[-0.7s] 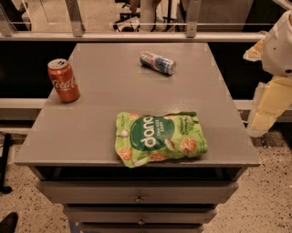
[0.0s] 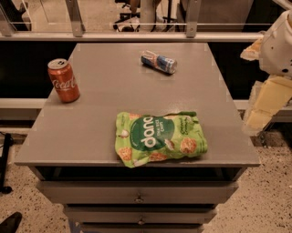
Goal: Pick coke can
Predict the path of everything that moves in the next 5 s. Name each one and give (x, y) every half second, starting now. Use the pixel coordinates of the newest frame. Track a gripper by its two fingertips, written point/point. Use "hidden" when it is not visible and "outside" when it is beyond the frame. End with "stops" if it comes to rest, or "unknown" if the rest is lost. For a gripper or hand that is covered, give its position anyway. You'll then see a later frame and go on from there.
red coke can: (64, 81) (64, 81) (64, 81) (64, 81) (64, 81) (64, 81) (64, 81) (64, 81) (64, 81) (67, 80) (73, 76)
robot gripper: (249, 132)/(243, 55) (198, 117)/(200, 53) (146, 103)/(158, 51) (140, 100)/(153, 48) (119, 90)/(135, 40) (92, 89)/(111, 45) (74, 88)/(96, 48) (64, 89)/(85, 52) (53, 93)/(73, 58) (52, 87)/(66, 63) (63, 80)/(68, 66)

